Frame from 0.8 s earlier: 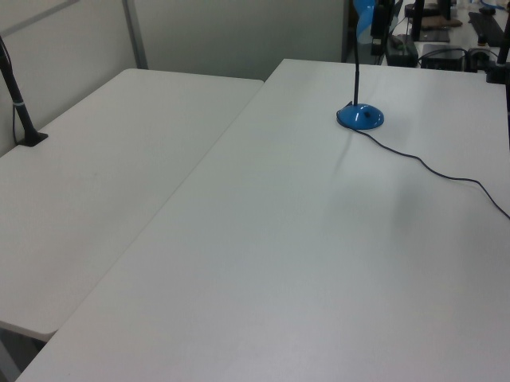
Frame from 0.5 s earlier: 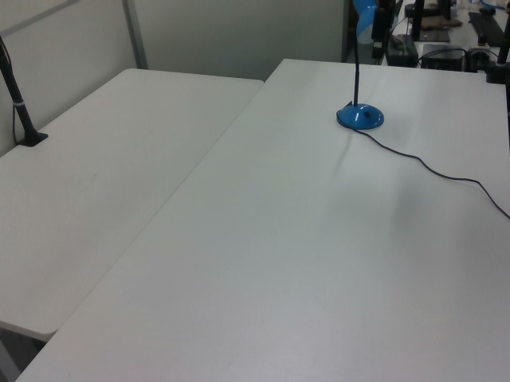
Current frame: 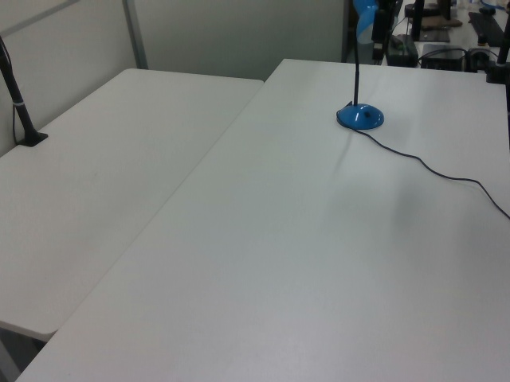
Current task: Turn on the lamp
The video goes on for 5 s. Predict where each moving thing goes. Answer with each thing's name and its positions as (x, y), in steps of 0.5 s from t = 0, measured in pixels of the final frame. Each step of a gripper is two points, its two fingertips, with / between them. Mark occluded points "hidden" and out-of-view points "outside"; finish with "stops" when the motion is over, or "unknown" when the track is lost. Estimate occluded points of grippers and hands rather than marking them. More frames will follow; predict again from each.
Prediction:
gripper: (384, 48)/(378, 59) (384, 50)/(385, 62) (389, 59)/(393, 71) (387, 83)/(385, 88) (369, 101)/(369, 101) (365, 105)/(365, 105) (370, 110)/(370, 111) (369, 111)/(369, 111) (369, 113)/(369, 113) (364, 123)/(364, 124) (383, 82)/(376, 96)

